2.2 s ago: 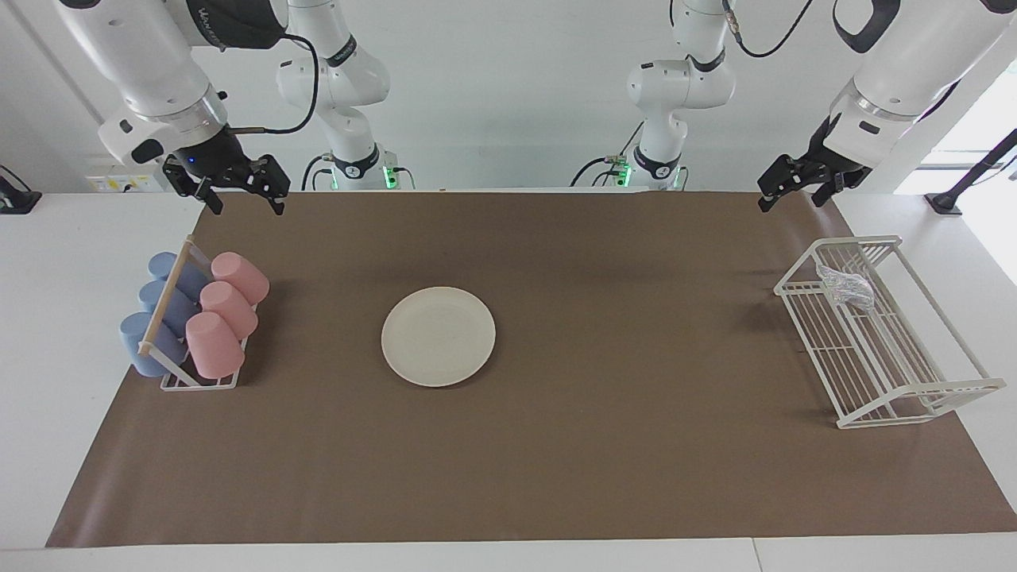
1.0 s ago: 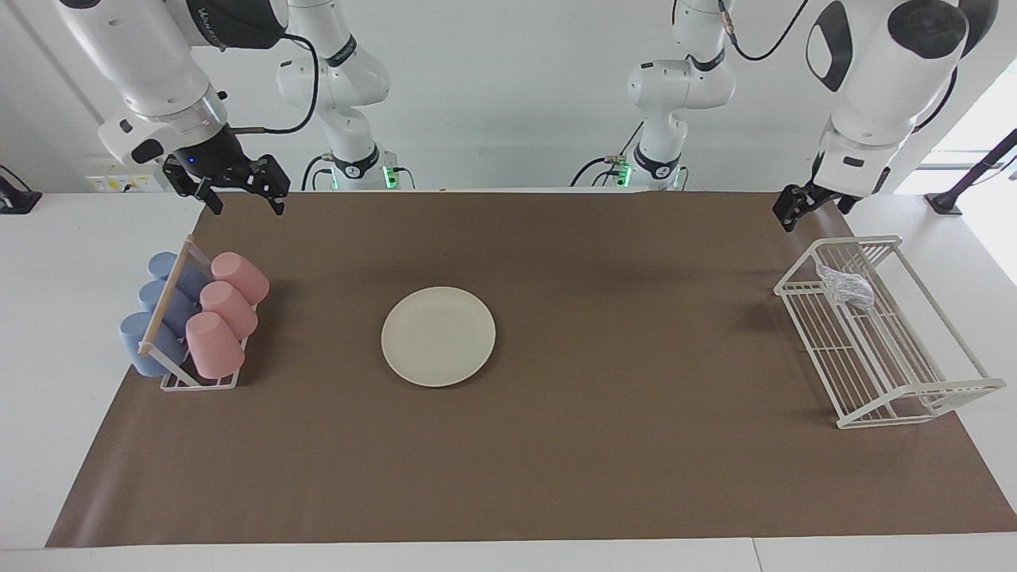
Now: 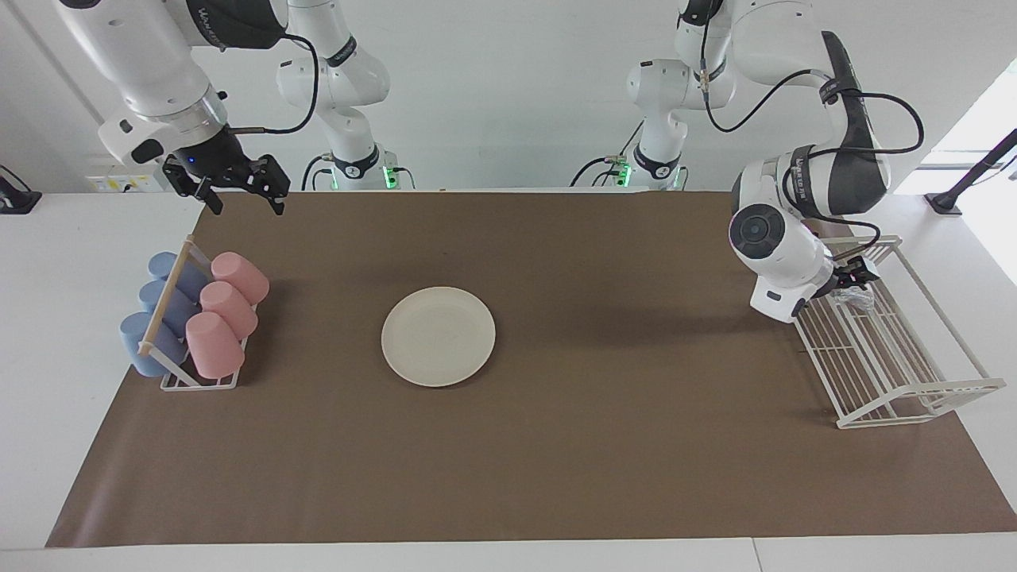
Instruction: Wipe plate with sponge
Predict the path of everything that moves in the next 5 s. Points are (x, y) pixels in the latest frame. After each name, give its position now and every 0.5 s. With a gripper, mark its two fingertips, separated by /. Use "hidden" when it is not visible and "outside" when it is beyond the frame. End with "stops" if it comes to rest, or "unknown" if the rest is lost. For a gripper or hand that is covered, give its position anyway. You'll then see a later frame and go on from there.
silver mesh sponge: (847, 288) (847, 288) (853, 288) (839, 288) (800, 285) (731, 277) (684, 259) (627, 221) (581, 183) (535, 166) (524, 164)
robot's left gripper: (810, 302)/(863, 285) (819, 298)/(858, 284) (836, 290)/(840, 288) (837, 290)/(840, 288) (798, 281)/(801, 279) (734, 277)/(736, 276) (697, 264)/(697, 264) (648, 219)/(648, 220) (600, 180)/(600, 182) (546, 164)/(546, 166) (541, 162)/(541, 164)
robot's right gripper: (221, 211)/(279, 211) (221, 211)/(279, 211) (217, 210)/(274, 211) (209, 209)/(266, 212) (209, 209)/(266, 212) (219, 204)/(270, 217) (227, 200)/(274, 219) (305, 175)/(333, 208) (390, 154)/(403, 194) (427, 142)/(439, 180) (475, 137)/(485, 171)

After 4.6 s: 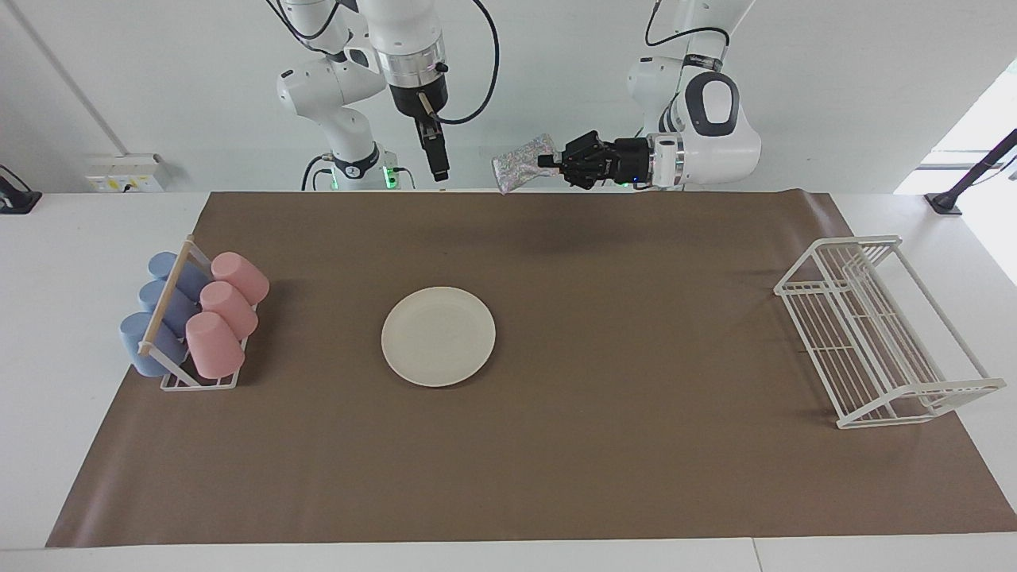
silver mesh sponge: (524, 164) (524, 164) (524, 162) (525, 159) (526, 158) (522, 161) (493, 186) (467, 296) (466, 320) (450, 326) (440, 329)
robot's left gripper: (541, 163)/(541, 165) (541, 162)/(541, 164) (541, 162)/(541, 164) (543, 158)/(543, 160) (544, 157)/(544, 159) (543, 153)/(542, 162) (554, 138)/(550, 170) (571, 160)/(575, 185) (594, 183)/(612, 202) (630, 209)/(660, 223) (657, 221)/(692, 229)
robot's right gripper: (432, 140)/(443, 179) (482, 137)/(492, 170) (513, 143)/(521, 173) (518, 153)/(525, 182) (524, 166)/(528, 177) (522, 169)/(523, 173) (494, 195)/(495, 198) (464, 305)/(466, 308) (463, 329)/(465, 332) (425, 342)/(427, 345) (442, 335)/(445, 338)

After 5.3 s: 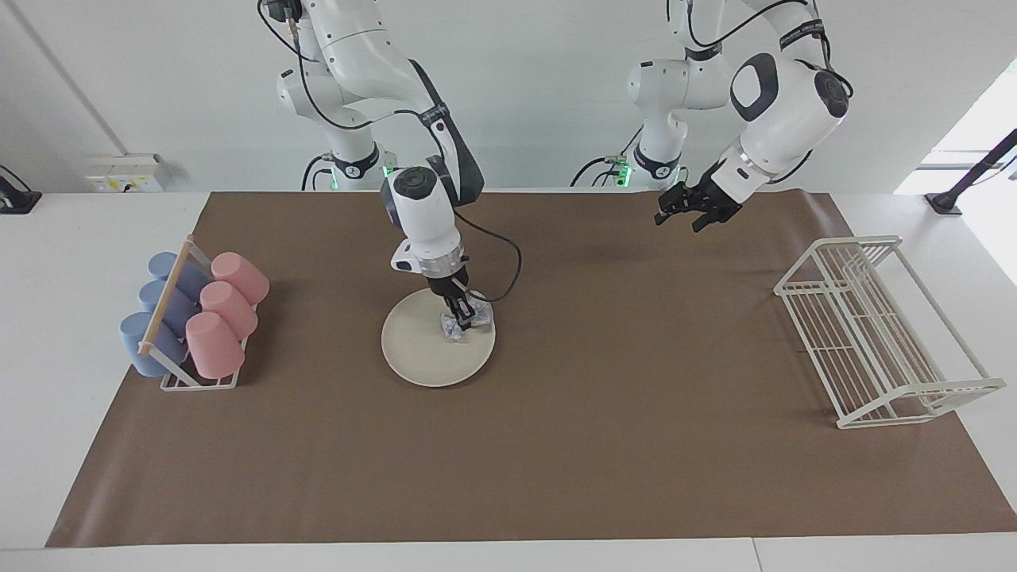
silver mesh sponge: (466, 319) (424, 334) (426, 334) (465, 312) (472, 268) (497, 179) (517, 171) stops
robot's left gripper: (659, 222)/(694, 229) (659, 224)/(693, 228) (659, 224)/(693, 228) (659, 224)/(693, 228) (658, 226)/(692, 229) (625, 208)/(642, 219) (602, 169)/(607, 188) (546, 152)/(555, 175) (539, 157)/(546, 173) (540, 167)/(540, 169) (542, 169)/(542, 170)
robot's right gripper: (463, 327)/(465, 330) (420, 344)/(422, 347) (426, 342)/(428, 345) (461, 327)/(463, 330) (466, 276)/(468, 279) (495, 191)/(496, 194) (520, 179)/(521, 183) (517, 184)/(518, 187) (517, 184)/(518, 187) (516, 183)/(518, 187) (500, 178)/(514, 199)

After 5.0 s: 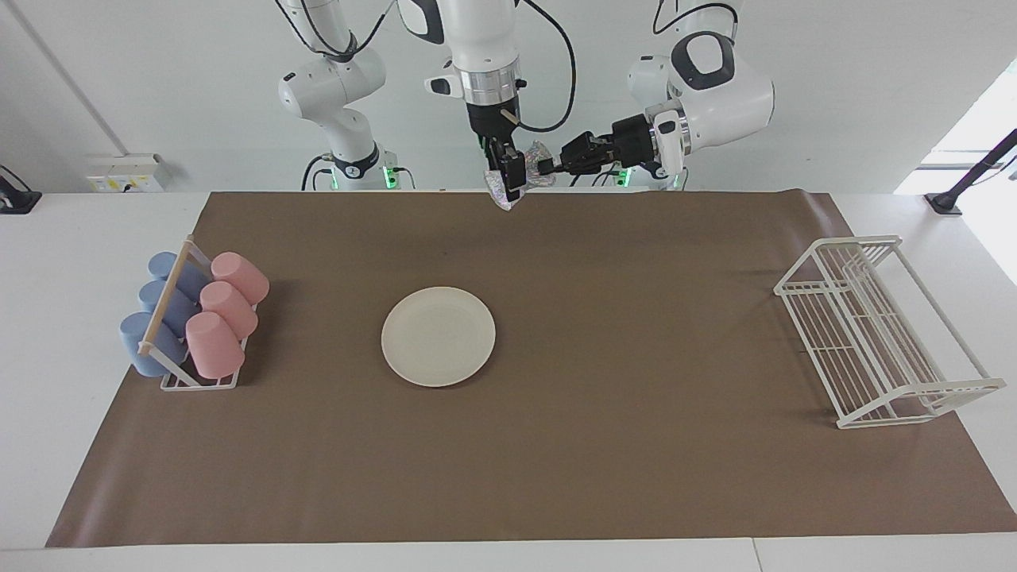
silver mesh sponge: (520, 175) (549, 208) (595, 229) (643, 242) (705, 244) (778, 242) (835, 261) (866, 299) (857, 299) stops
robot's left gripper: (542, 169)/(542, 170) (567, 197)/(568, 198) (603, 222)/(604, 222) (646, 234)/(649, 233) (701, 233)/(703, 232) (772, 228)/(774, 226) (829, 250)/(831, 248) (848, 295)/(850, 293) (838, 296)/(841, 294) (825, 304)/(852, 286) (814, 309)/(856, 281)
robot's right gripper: (499, 178)/(513, 200) (417, 197)/(456, 218) (353, 210)/(403, 221) (277, 221)/(331, 226) (216, 211)/(273, 211) stops

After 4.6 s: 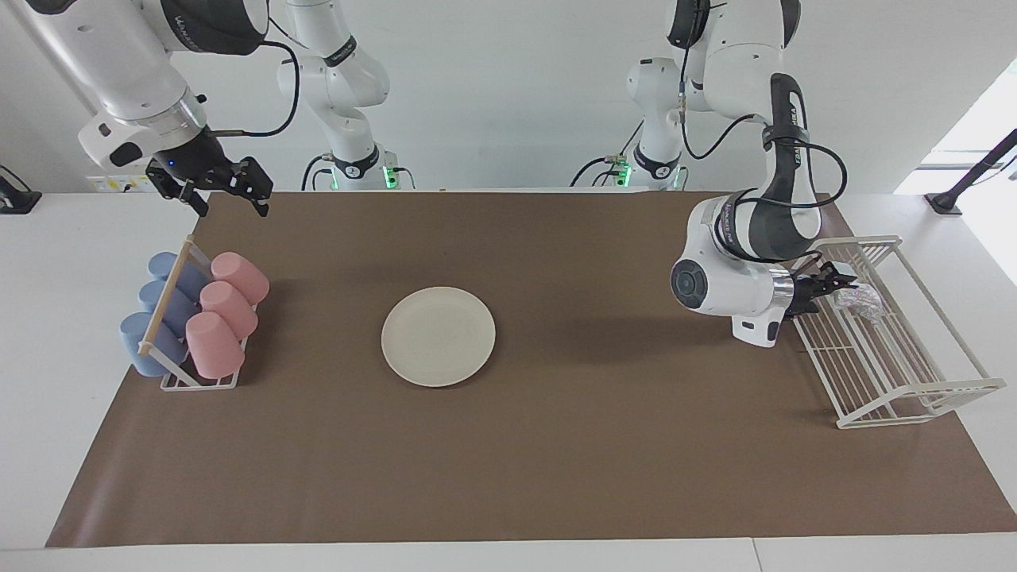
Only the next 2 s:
robot's left gripper: (820, 306)/(854, 283) (812, 309)/(854, 281) (802, 302)/(847, 270) (774, 244)/(818, 221) (772, 195)/(816, 181)

